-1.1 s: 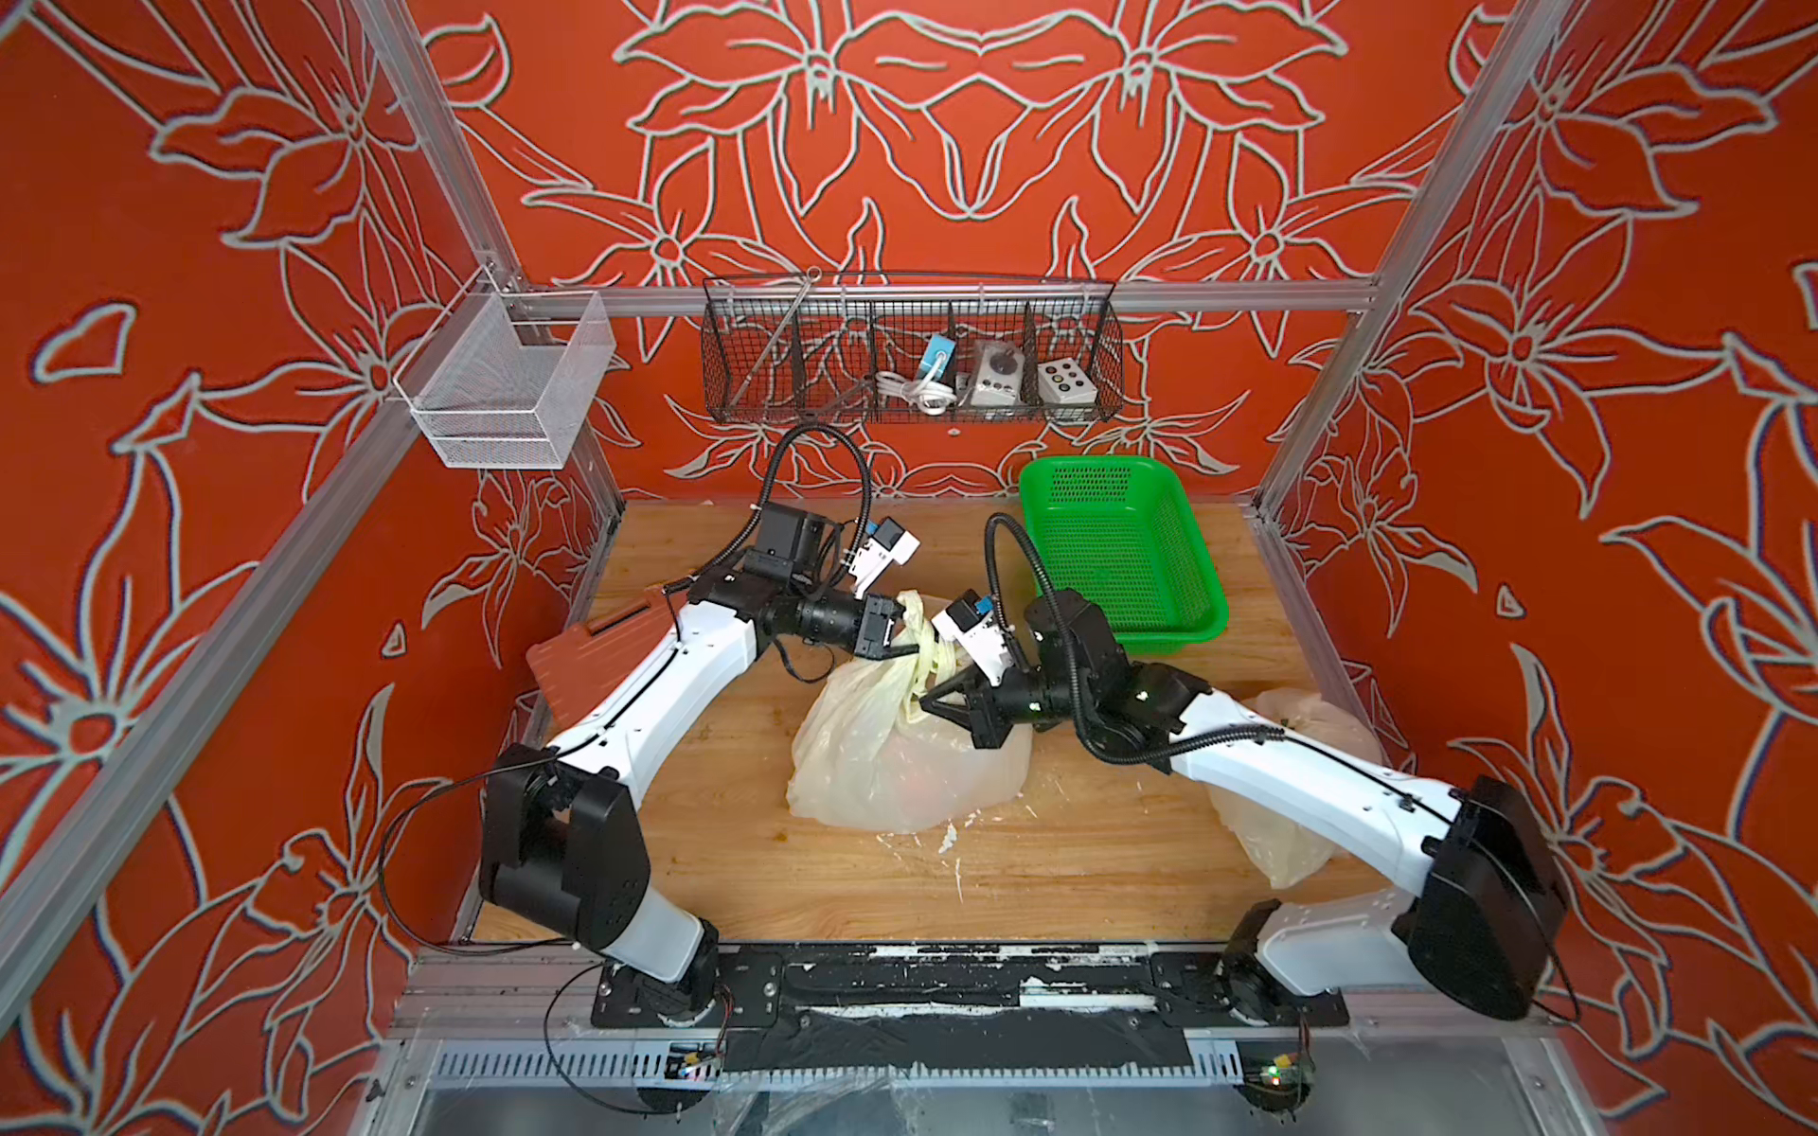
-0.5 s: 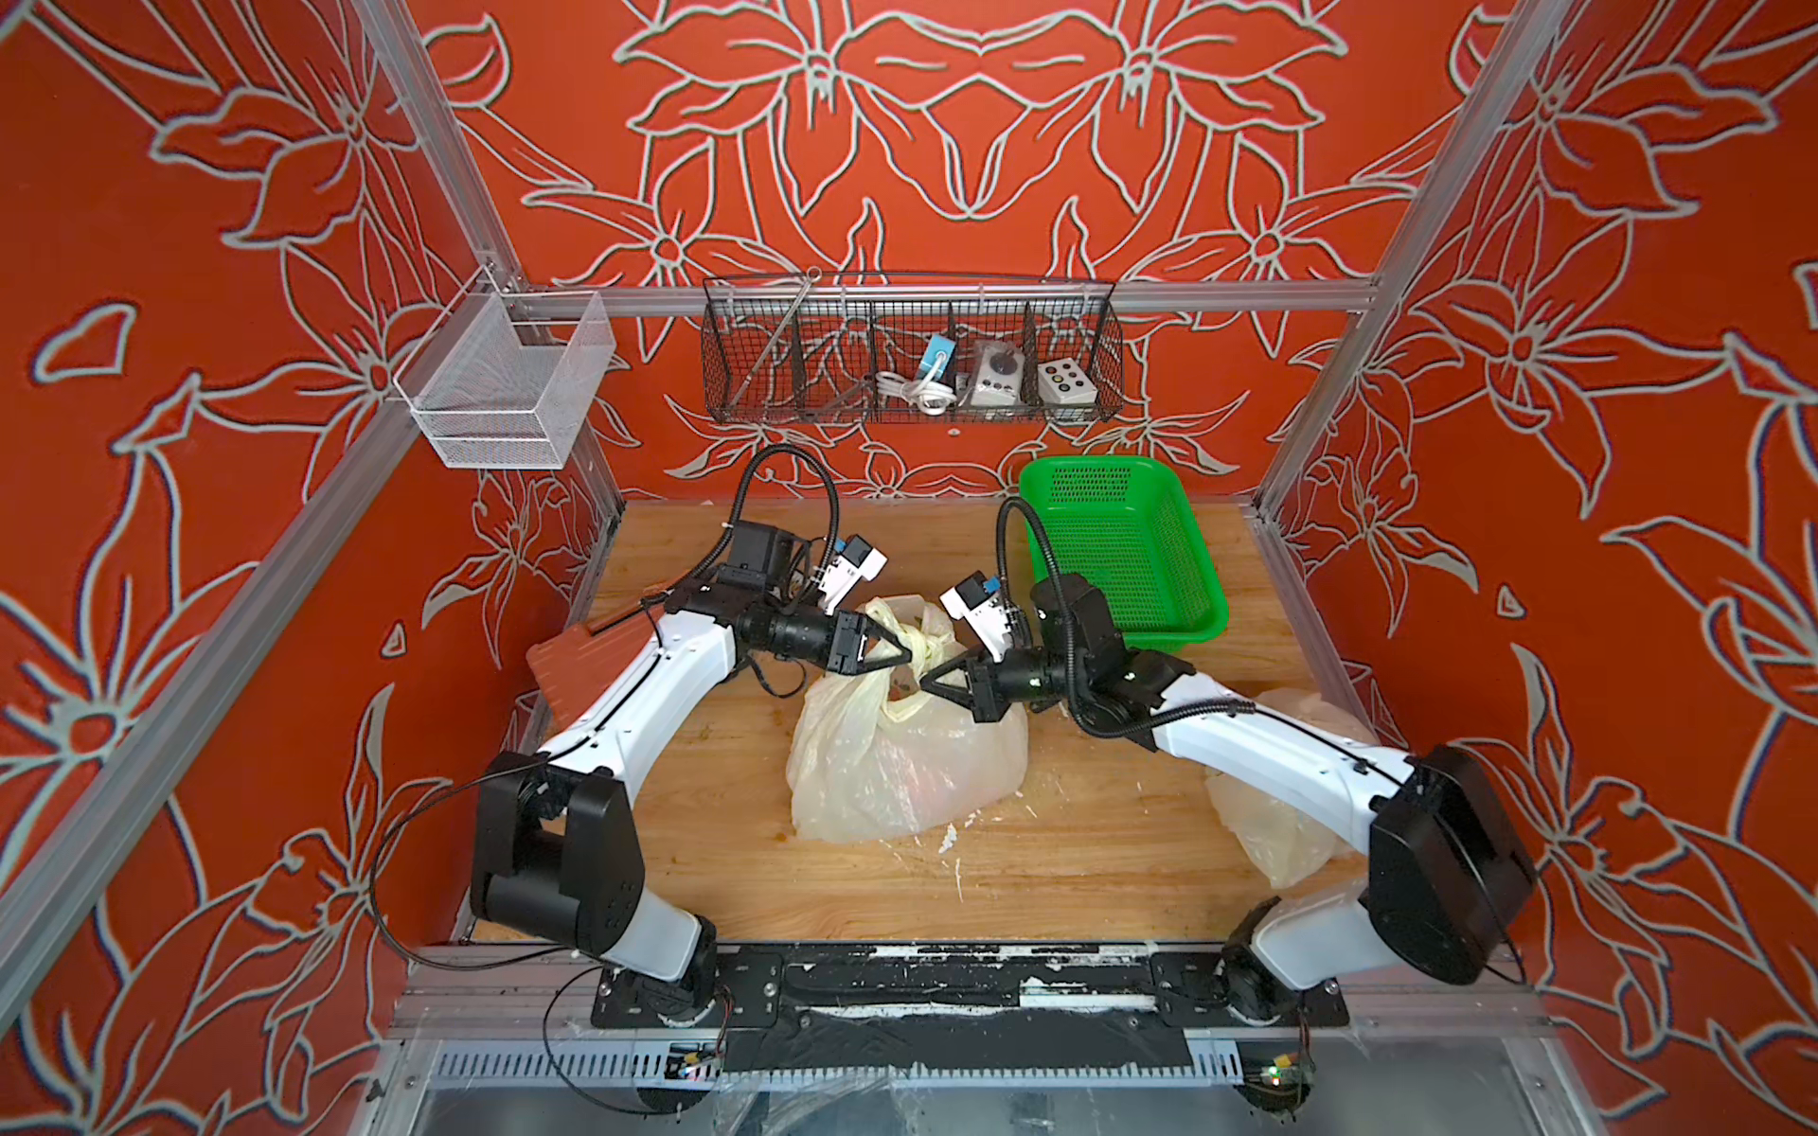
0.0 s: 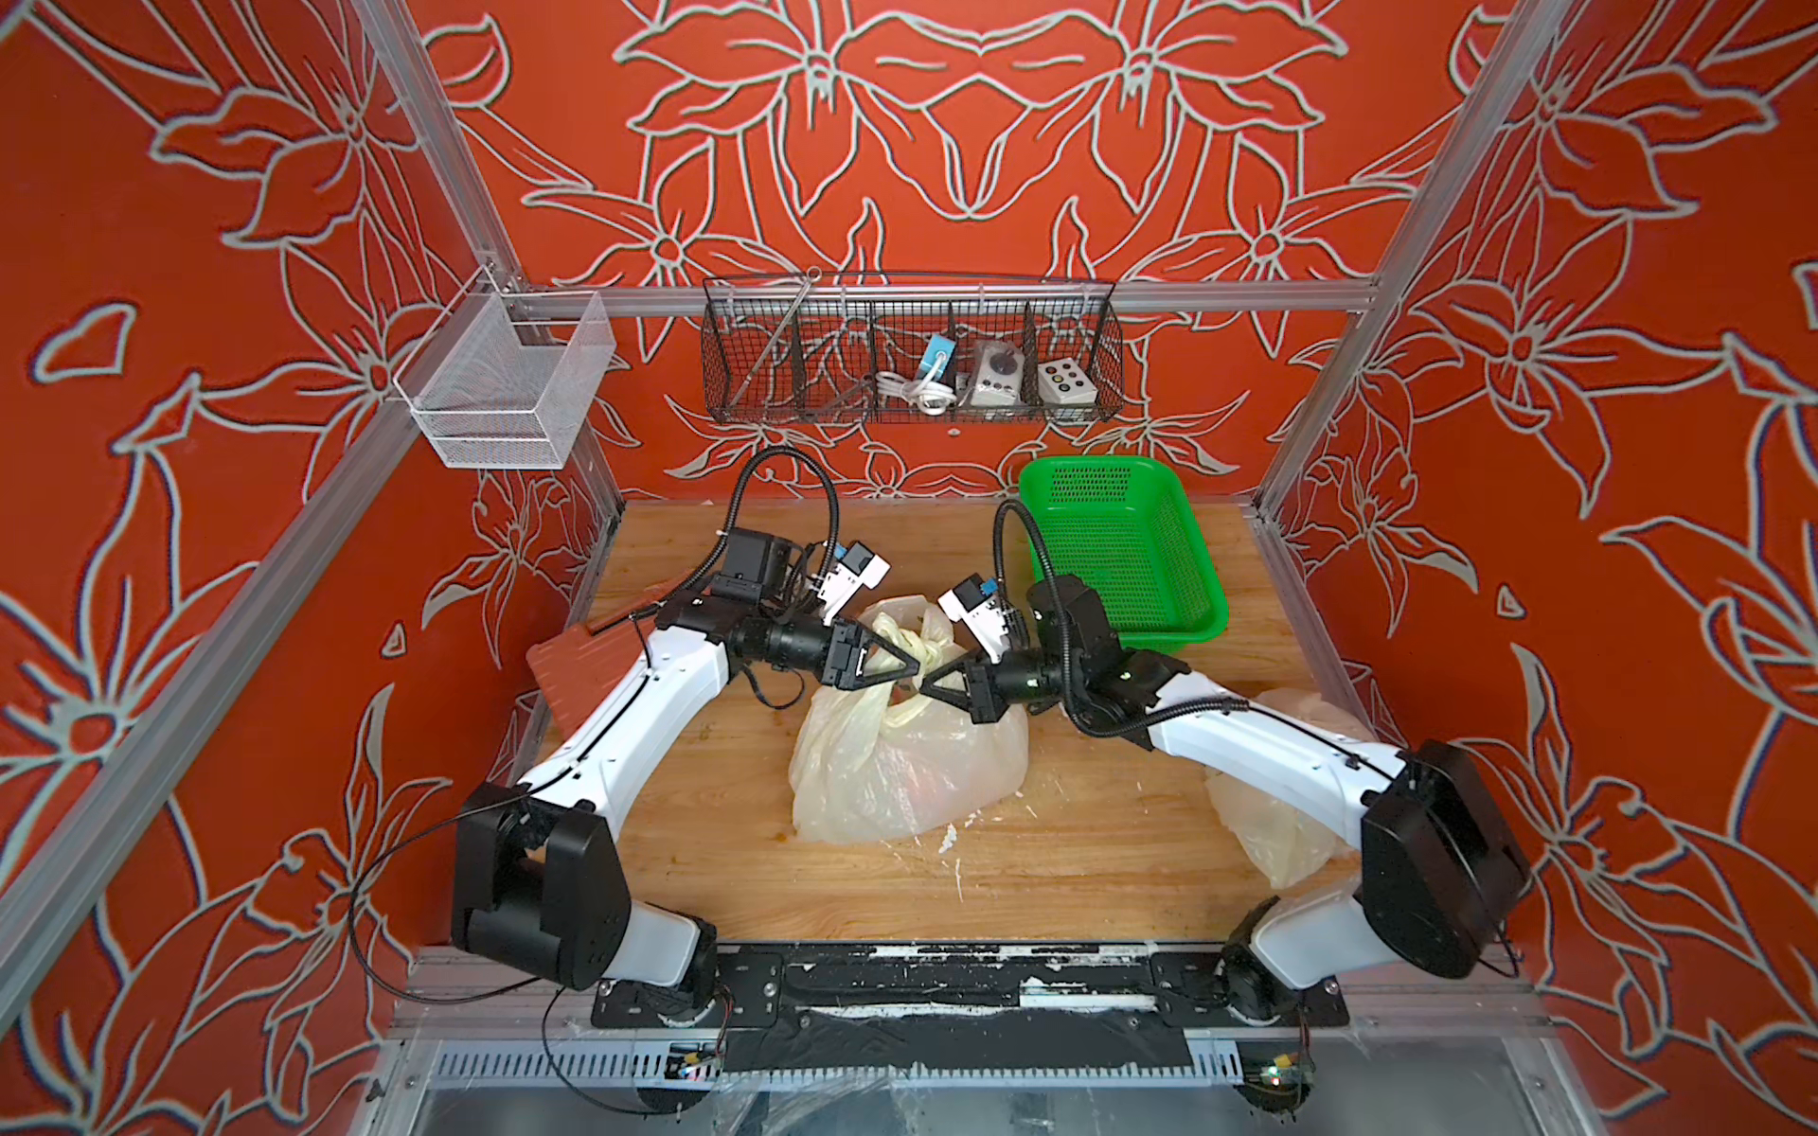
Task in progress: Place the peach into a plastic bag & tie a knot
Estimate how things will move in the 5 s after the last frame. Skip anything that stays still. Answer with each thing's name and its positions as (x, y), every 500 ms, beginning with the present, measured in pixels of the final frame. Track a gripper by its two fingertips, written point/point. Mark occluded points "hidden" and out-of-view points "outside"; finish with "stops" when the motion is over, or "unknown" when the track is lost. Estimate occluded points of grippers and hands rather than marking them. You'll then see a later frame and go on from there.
robot's left gripper: (904, 659)/(917, 668) (916, 656)/(921, 660) (916, 669)/(916, 670) (923, 682)/(924, 684) (925, 690)/(925, 692) (916, 680)/(918, 693) (938, 691)/(941, 709) (956, 689)/(964, 721) (904, 626)/(912, 641) (933, 646)/(943, 667) (942, 648)/(951, 667)
robot's right gripper: (919, 688)/(919, 688) (903, 698)/(903, 698) (963, 703)/(980, 662) (946, 711)/(946, 645) (925, 710)/(921, 676) (922, 684)/(922, 684) (930, 656)/(930, 656) (945, 627)/(945, 627) stops

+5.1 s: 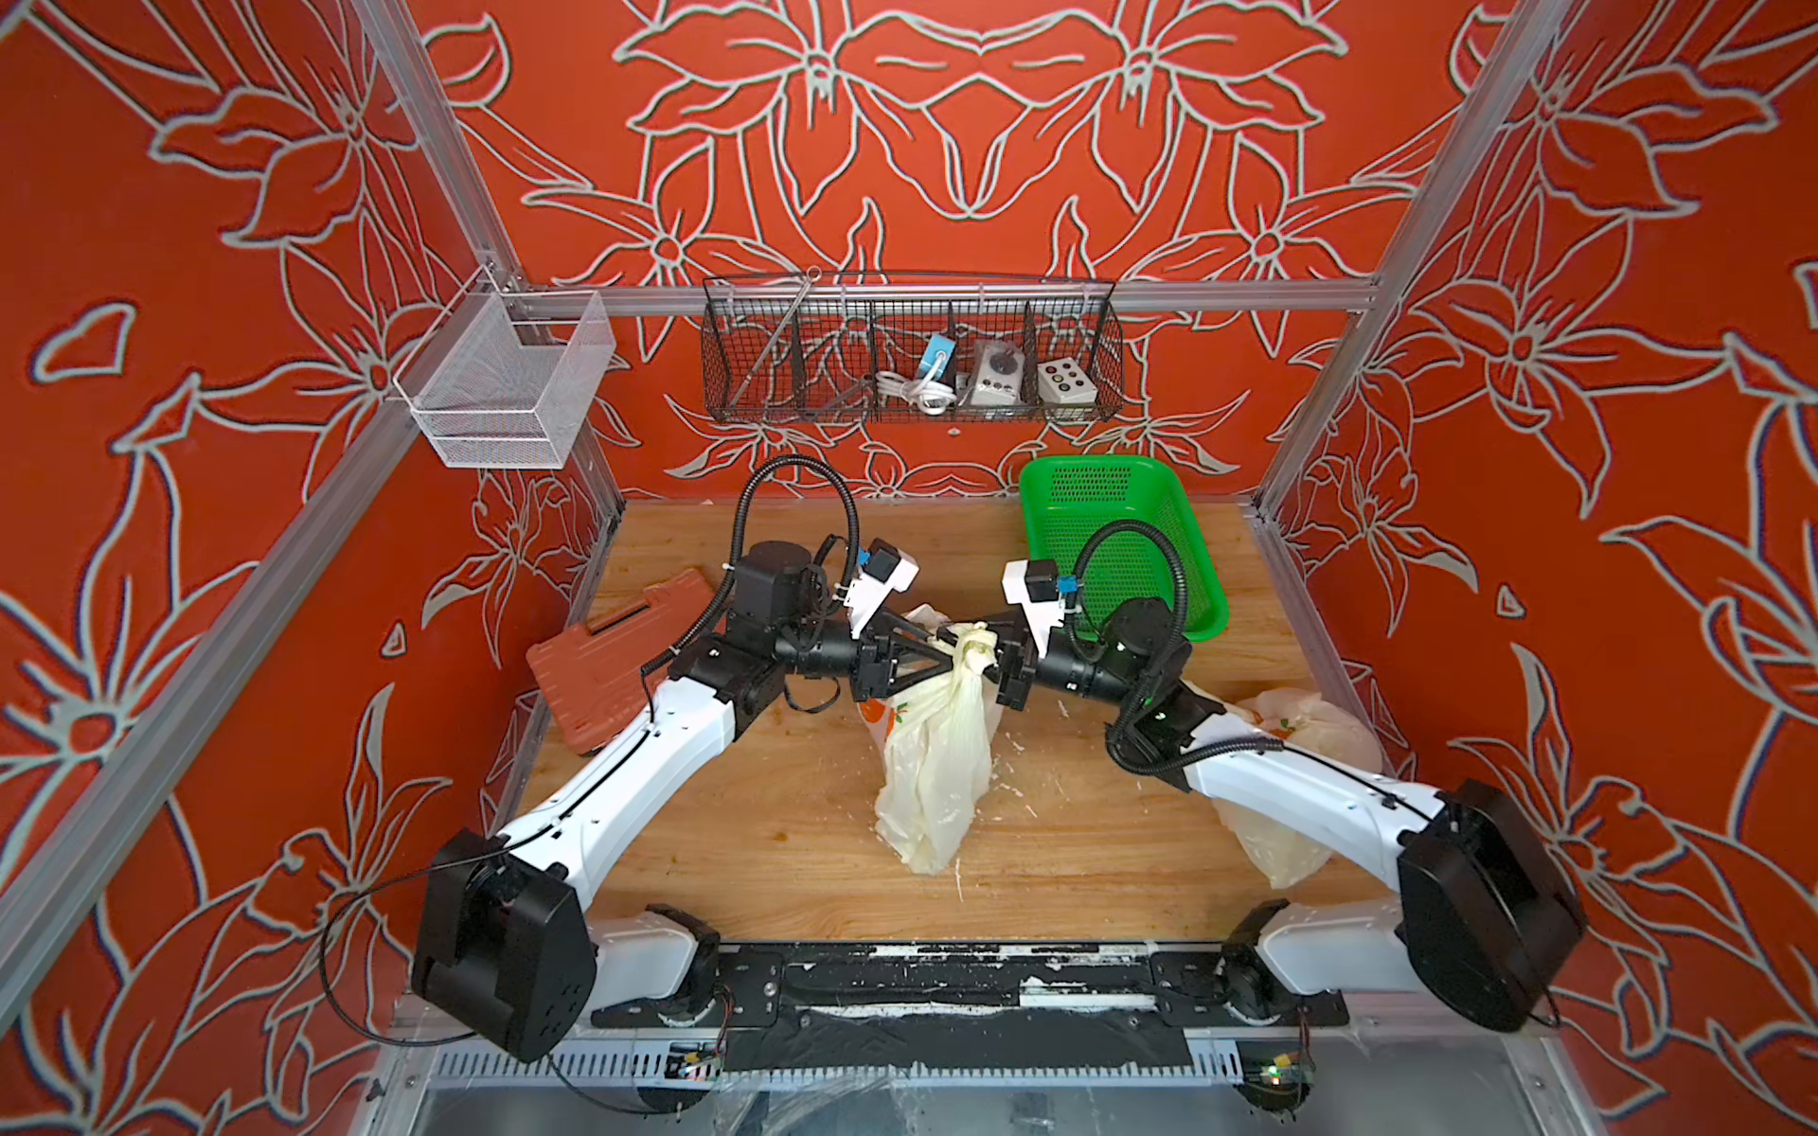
translucent plastic bag with orange print: (937, 736) (938, 739) (934, 742) (932, 735) (931, 724) (929, 679) (979, 674) (994, 692) (996, 704) (994, 724) (994, 724)
robot's left gripper: (944, 647)/(951, 663) (946, 657)/(946, 658) (934, 633)/(934, 634) (931, 621)/(932, 621) (934, 623)/(936, 623) (868, 595)/(870, 596) (816, 655)/(817, 654) (813, 641)/(814, 640) (792, 662)/(834, 654) (672, 667)/(732, 651) (691, 679)/(752, 668)
robot's right gripper: (937, 634)/(937, 634) (940, 638)/(942, 633) (1002, 643)/(1020, 629) (953, 632)/(1004, 597) (945, 608)/(980, 586) (1030, 588)/(1030, 588) (1088, 636)/(1088, 636) (1089, 630)/(1090, 630) (1133, 621)/(1178, 631) (1207, 674)/(1284, 685) (1180, 651)/(1250, 658)

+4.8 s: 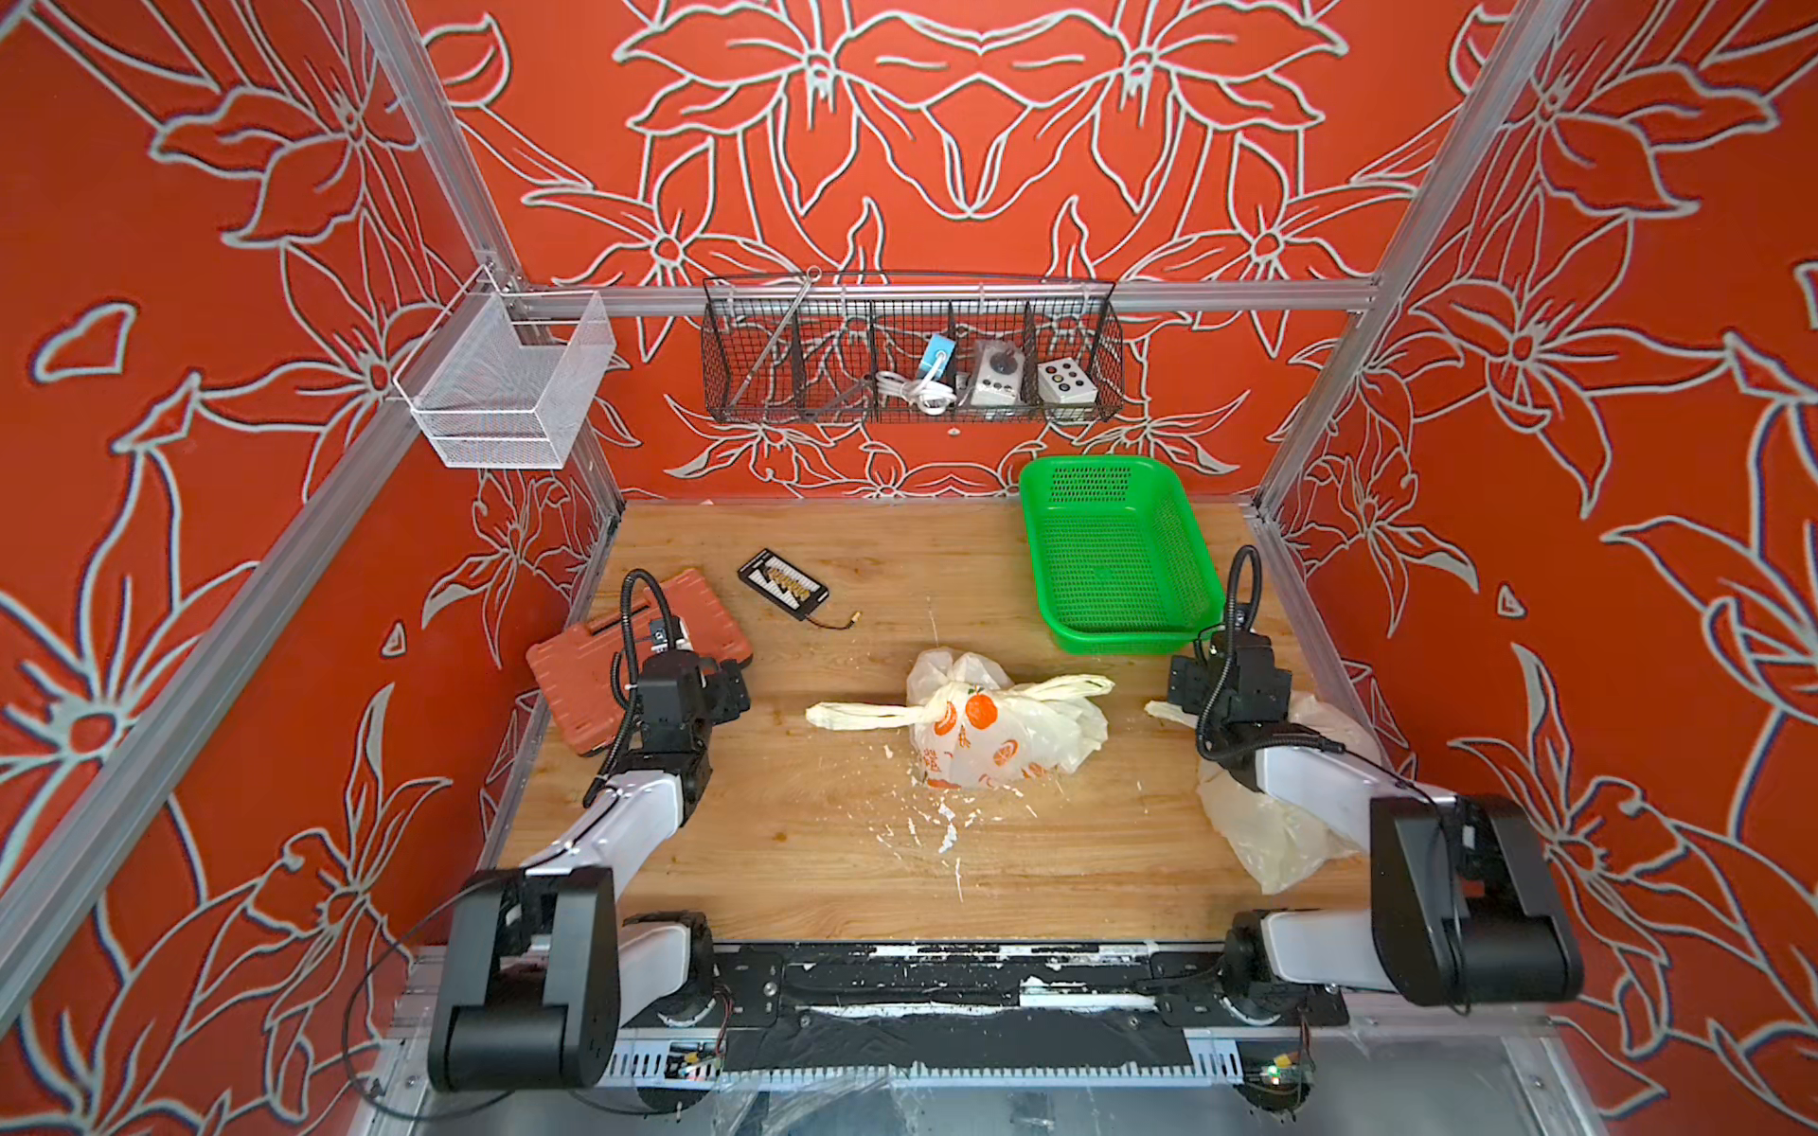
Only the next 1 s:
robot's left gripper: (669, 679)/(728, 664) (703, 671)/(768, 665) (702, 675)/(768, 669)

